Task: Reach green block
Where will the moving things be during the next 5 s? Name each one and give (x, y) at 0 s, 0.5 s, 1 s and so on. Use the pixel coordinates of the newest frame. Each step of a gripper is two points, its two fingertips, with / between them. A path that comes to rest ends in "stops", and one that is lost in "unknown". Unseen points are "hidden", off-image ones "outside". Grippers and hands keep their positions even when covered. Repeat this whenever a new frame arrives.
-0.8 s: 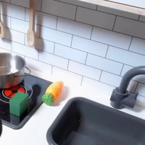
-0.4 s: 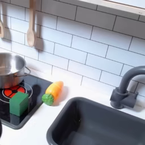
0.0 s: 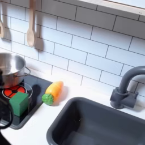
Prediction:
gripper: outside outside outside/(5, 126) outside/(12, 107) outside/(17, 96) outside/(21, 91) (3, 84)/(24, 91) (7, 86)/(27, 93) (8, 89)/(28, 95) (8, 97)/(27, 103) (6, 102)/(24, 109)

